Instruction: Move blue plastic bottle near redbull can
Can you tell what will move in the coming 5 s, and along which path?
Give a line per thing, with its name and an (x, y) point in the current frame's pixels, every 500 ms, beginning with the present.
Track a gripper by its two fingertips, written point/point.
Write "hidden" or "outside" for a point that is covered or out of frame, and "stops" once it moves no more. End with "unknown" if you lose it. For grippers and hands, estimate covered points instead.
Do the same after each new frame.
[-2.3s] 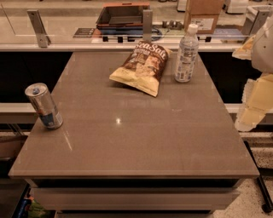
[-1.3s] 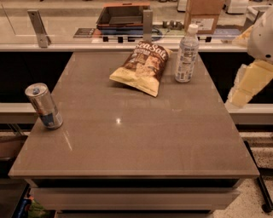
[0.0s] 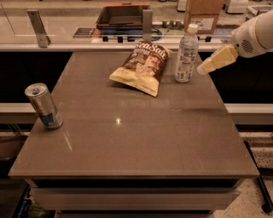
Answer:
clear plastic water bottle: (186, 55) (186, 55) (186, 55) (186, 55) (186, 55) (186, 55) (186, 54) (185, 54) (185, 54) (189, 50) (185, 48)
robot gripper: (200, 71)/(233, 33) (190, 70)/(224, 37) (183, 67)/(216, 36) (178, 64)/(209, 33) (176, 60)/(202, 33) (176, 55)/(194, 36) (176, 53)/(191, 37) (175, 52)/(190, 37) (174, 52)/(189, 36) (178, 48)/(193, 31) (175, 46)/(191, 28)

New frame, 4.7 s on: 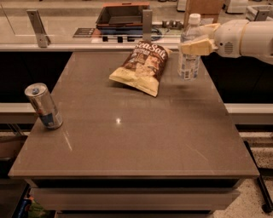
clear plastic water bottle: (190, 49) (180, 48) (164, 49) (148, 54) (134, 64) (125, 77) (118, 84) (113, 85) (107, 86) (100, 88) (93, 93)
robot gripper: (180, 47)/(195, 30) (170, 47)/(186, 28) (154, 48)/(171, 28) (136, 53)/(154, 32) (120, 63)/(138, 42) (110, 76)/(129, 54) (103, 83)/(122, 61) (98, 84)/(117, 62) (91, 85)/(110, 62) (84, 88)/(103, 64) (76, 94)/(95, 69)

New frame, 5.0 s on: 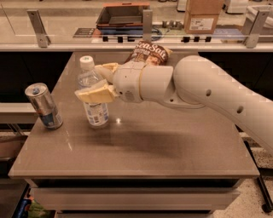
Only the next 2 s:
clear plastic water bottle: (93, 93) (90, 96) (88, 98) (90, 95) (93, 95)
robot gripper: (76, 94)/(95, 69) (73, 97)/(92, 72) (72, 99)/(90, 73) (71, 101)/(91, 68) (68, 117)/(98, 59)

